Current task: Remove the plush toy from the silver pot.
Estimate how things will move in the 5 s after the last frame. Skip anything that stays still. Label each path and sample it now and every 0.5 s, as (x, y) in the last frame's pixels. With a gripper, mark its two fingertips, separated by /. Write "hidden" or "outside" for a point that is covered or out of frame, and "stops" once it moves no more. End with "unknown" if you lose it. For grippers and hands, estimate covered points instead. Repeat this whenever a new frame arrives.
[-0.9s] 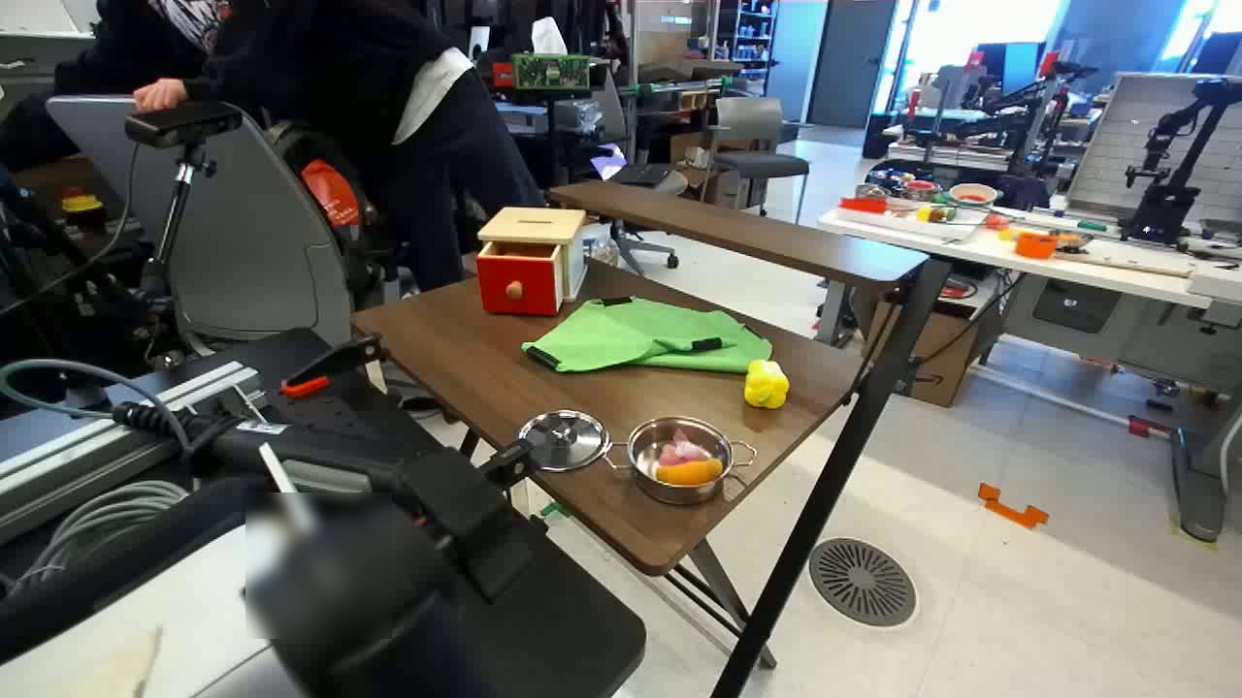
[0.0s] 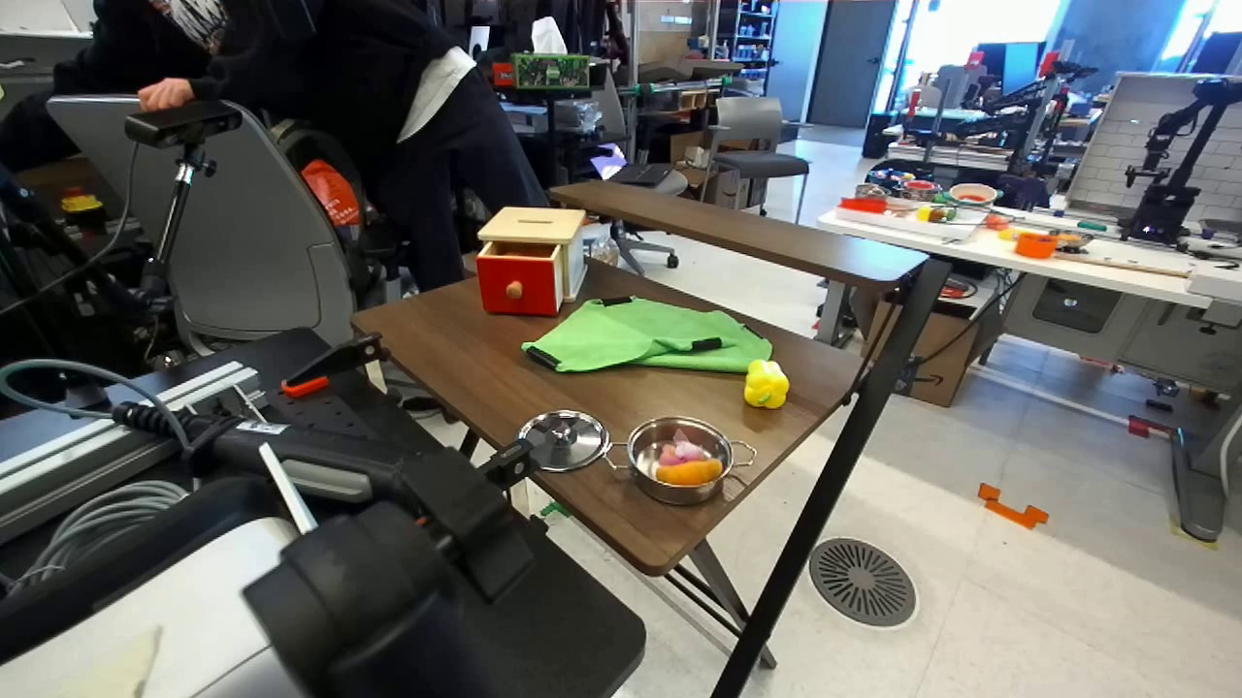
orange and pink plush toy: (687, 463) (687, 463) (687, 463) (687, 463) (687, 463) (687, 463) (683, 462) (678, 457) (679, 449) (681, 402) (700, 364)
gripper: (300, 31)/(253, 27) (445, 165)/(403, 151) (543, 323)/(507, 282) (642, 411)/(605, 358) (693, 455)/(658, 400) (679, 459)/(657, 418) (679, 474)/(656, 424) (676, 469)/(668, 451) (676, 459)/(674, 454) (673, 391)/(671, 387) (701, 328)/(699, 324)

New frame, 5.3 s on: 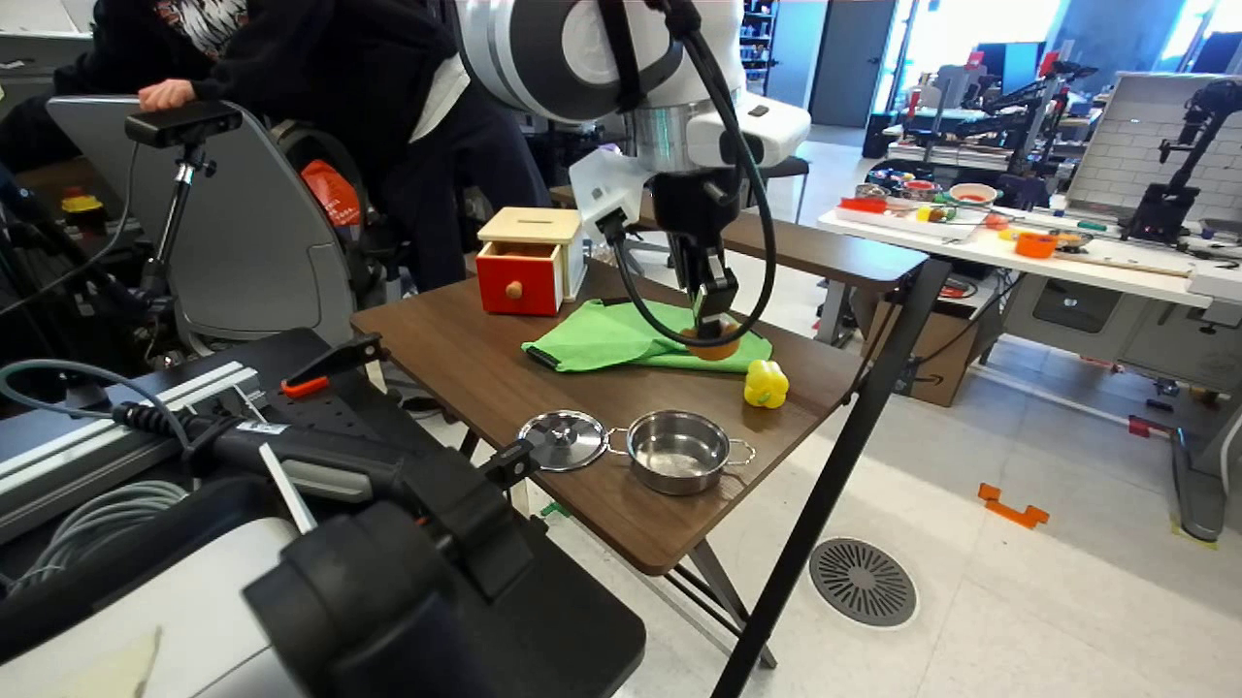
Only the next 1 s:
orange and pink plush toy: (712, 339) (698, 358) (712, 374)
gripper: (708, 338)/(706, 334) (695, 358)/(693, 354) (697, 376)/(686, 355)

